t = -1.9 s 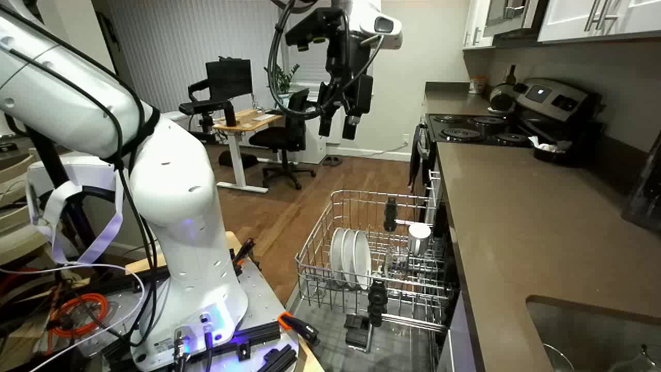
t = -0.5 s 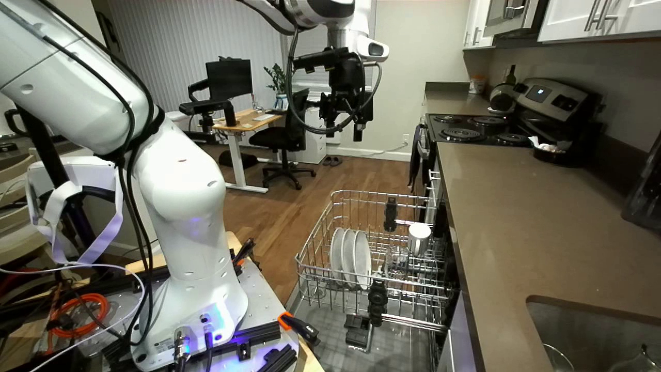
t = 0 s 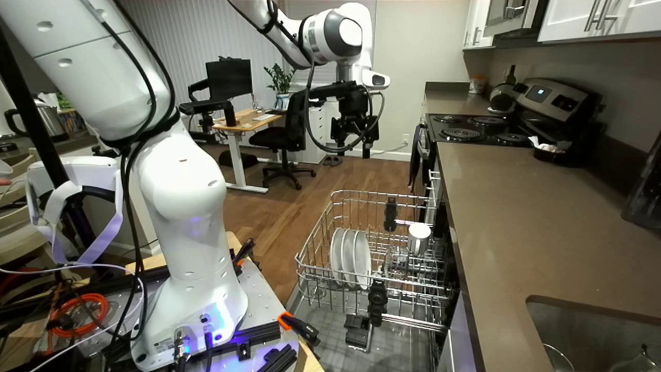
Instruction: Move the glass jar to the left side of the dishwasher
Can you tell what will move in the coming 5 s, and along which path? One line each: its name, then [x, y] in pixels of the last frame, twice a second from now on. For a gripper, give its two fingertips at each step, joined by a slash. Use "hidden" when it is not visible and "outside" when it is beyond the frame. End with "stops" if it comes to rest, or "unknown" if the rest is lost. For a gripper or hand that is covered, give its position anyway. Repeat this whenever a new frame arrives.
gripper: [365, 159]/[343, 157] [369, 174]/[352, 173] [372, 178]/[355, 177] [379, 180]/[363, 179] [401, 191]/[389, 192] [400, 211]/[392, 212] [399, 215]/[391, 215] [396, 230]/[388, 228] [400, 246]/[393, 241] [408, 260]/[401, 256] [406, 265]/[402, 263]

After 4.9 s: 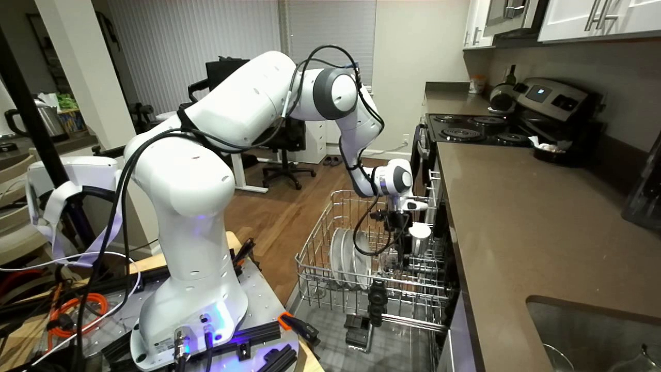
gripper: [406, 266]/[402, 263] [406, 262]/[401, 261] [404, 260]/[397, 259] [401, 260]/[395, 259] [398, 259]/[391, 259] [393, 259]/[387, 258] [394, 259]/[388, 259] [400, 263]/[395, 261] [401, 263]/[395, 259] stops

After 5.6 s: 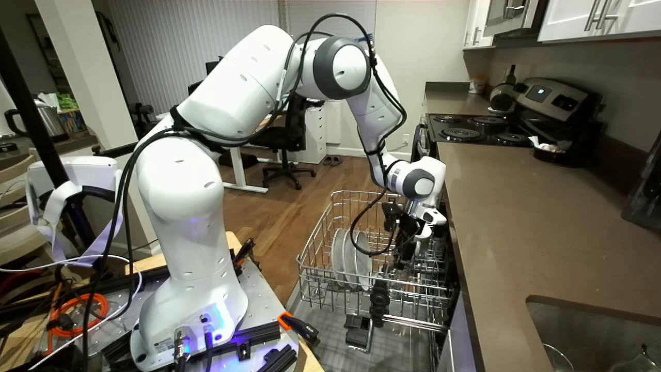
clear glass jar: [402, 266] [403, 266] [401, 264] [400, 257] [397, 242] [392, 229] [381, 216] [367, 212] [356, 211] [352, 212] [349, 212]
gripper: [399, 269]/[396, 259] [400, 270]/[396, 259] [398, 264]/[394, 252] [398, 253]/[391, 242] [399, 235]/[390, 227] [393, 217]/[382, 211] [380, 206]/[369, 200] [368, 201]/[356, 195] [361, 202]/[349, 195] [359, 204]/[347, 197] [355, 207]/[342, 200]

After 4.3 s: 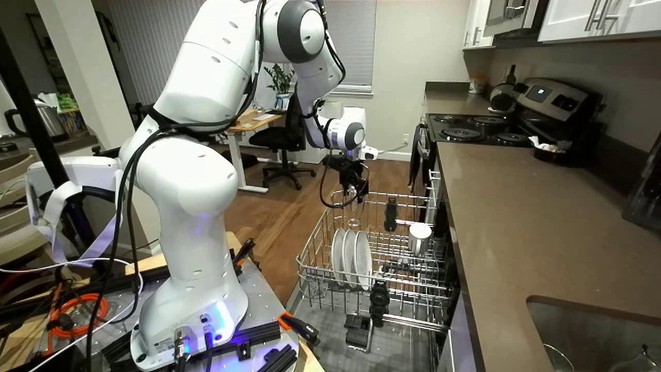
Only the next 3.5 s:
gripper: [359, 203]/[347, 196] [357, 205]/[345, 198] [353, 207]/[341, 201] [351, 213]/[339, 207] [351, 219]/[339, 212] [353, 218]/[339, 211] [357, 213]/[343, 207] [363, 208]/[348, 203]

